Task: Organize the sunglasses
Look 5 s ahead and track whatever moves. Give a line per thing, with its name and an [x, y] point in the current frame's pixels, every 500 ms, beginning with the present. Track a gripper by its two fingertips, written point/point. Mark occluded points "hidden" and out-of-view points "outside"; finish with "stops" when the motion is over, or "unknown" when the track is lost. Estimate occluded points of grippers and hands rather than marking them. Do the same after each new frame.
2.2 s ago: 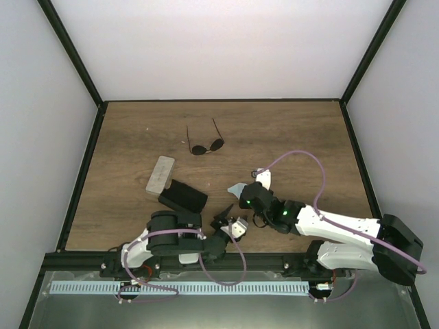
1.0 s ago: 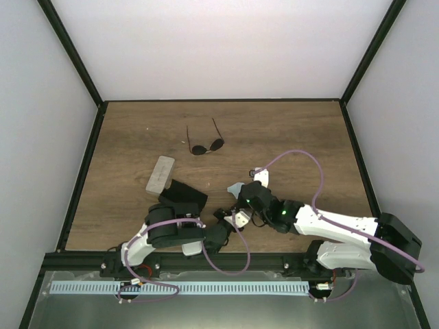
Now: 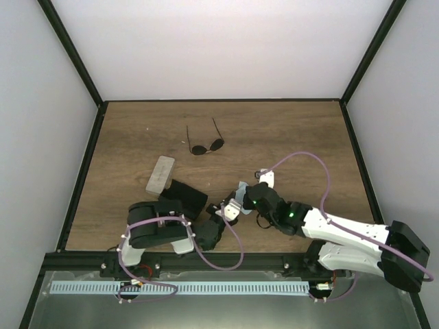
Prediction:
light blue cleaning cloth: [244, 197] [241, 195] [239, 193] [238, 190] [237, 176] [242, 204] [251, 193] [251, 193] [251, 193] [251, 193] [252, 198]
left gripper: [234, 191]/[241, 195] [224, 187]/[234, 189] [215, 184]/[226, 183] [213, 172]/[225, 169] [218, 145]/[227, 142] [227, 145]/[233, 145] [237, 150]/[242, 154] [221, 145]/[227, 148] [211, 142]/[217, 152] [211, 142]/[217, 153] [222, 153]/[226, 163]
right gripper: [245, 196]/[247, 193] [242, 197]/[244, 194] [239, 198]/[242, 195] [237, 195]/[240, 192] [237, 179]/[240, 176] [246, 193]/[249, 192] [254, 186]/[259, 189] [248, 190]/[258, 193] [241, 204]/[252, 206] [241, 202]/[252, 204] [250, 207]/[258, 209]

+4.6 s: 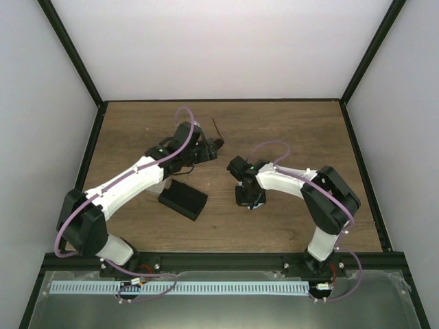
light blue cleaning cloth: [251, 193] [252, 200] [254, 204] [255, 204] [255, 204] [255, 204] [255, 205] [255, 205] [255, 205] [254, 203] [251, 198]
left gripper: [211, 143]/[217, 154] [226, 156]/[229, 166] [236, 171]/[237, 180] [241, 187]/[239, 195] [244, 194]/[241, 202] [247, 194]/[242, 203] [247, 195]/[243, 203] [249, 196]/[244, 203] [249, 196]/[245, 202] [248, 194]/[245, 199] [249, 189]/[245, 193]
right gripper: [241, 202]/[252, 204] [253, 208]/[260, 210] [260, 211]/[265, 213] [260, 206]/[266, 210] [261, 206]/[267, 210] [262, 209]/[268, 212] [262, 209]/[268, 212] [262, 212]/[267, 215] [260, 215]/[264, 217] [257, 211]/[261, 213] [255, 204]/[258, 206]

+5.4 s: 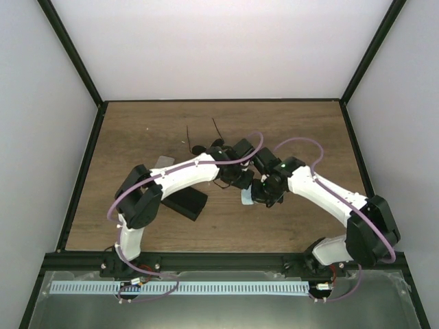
light blue cleaning cloth: [250, 195] [244, 186] [244, 195] [241, 196] [231, 192] [229, 191] [228, 192] [228, 192] hidden hidden hidden
left gripper: [249, 185]/[246, 188] [245, 180]/[242, 182] [243, 187]/[239, 189] [237, 188]/[233, 189] [220, 181]/[217, 182] [216, 184]/[213, 185] [213, 186]/[210, 187] [213, 186]/[209, 187] [209, 184]/[205, 186] stops
right gripper: [253, 198]/[257, 200] [252, 191]/[255, 193] [253, 195]/[257, 197] [248, 195]/[252, 197] [241, 195]/[246, 197] [234, 193]/[244, 196] [221, 199]/[230, 201] [220, 199]/[230, 201] [212, 206]/[221, 207] stops

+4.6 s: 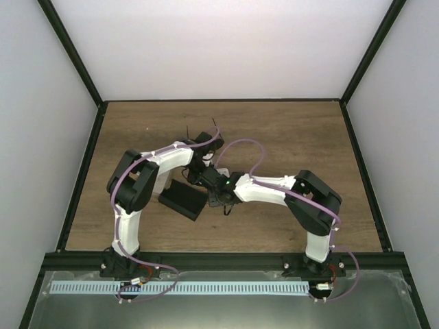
light blue cleaning cloth: hidden hidden [224, 192] [224, 192] [225, 192] [226, 191] [228, 191] [229, 192] [230, 193] [229, 193] [228, 180]
left gripper: [208, 183]/[204, 185] [208, 183]/[204, 185] [208, 182]/[204, 184] [208, 182]/[204, 184] [208, 182]/[205, 184] [209, 182]/[205, 184] [210, 184]/[207, 186] [212, 187]/[209, 190] [213, 191]/[210, 193] [214, 190]/[210, 193] [219, 177]/[216, 179]
right gripper: [210, 205]/[219, 206] [210, 208]/[219, 208] [209, 209]/[218, 210] [209, 210]/[217, 211] [208, 211]/[217, 212] [209, 213]/[218, 214] [217, 216]/[226, 216] [223, 216]/[232, 216] [225, 217]/[234, 217] [225, 216]/[233, 216] [226, 201]/[232, 202]

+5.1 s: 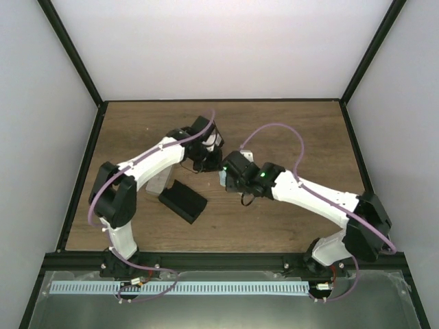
light blue cleaning cloth: [228, 180] [230, 184] [236, 184] [241, 183] [243, 183] stops
left gripper: [222, 167]/[219, 170] [221, 168]/[219, 170] [226, 167]/[223, 169] [234, 162]/[228, 165] [237, 158]/[229, 161] [234, 158]/[224, 161] [228, 158]/[216, 162] [222, 158]/[209, 162] [218, 157]/[205, 162] stops
right gripper: [227, 190]/[232, 191] [235, 192]/[239, 194] [241, 191]/[245, 193] [246, 187]/[250, 189] [247, 182]/[252, 184] [246, 179]/[251, 182] [243, 178]/[250, 180] [241, 177]/[248, 179] [240, 177]/[247, 178] [240, 177]/[246, 179] [239, 172]/[245, 173]

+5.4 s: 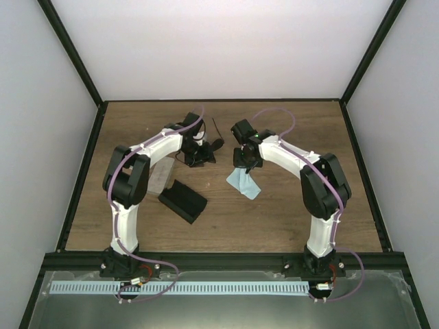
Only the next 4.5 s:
right gripper: [238, 167]/[244, 168] [236, 170]/[244, 172] [233, 184]/[243, 186] [231, 191]/[242, 193] stops

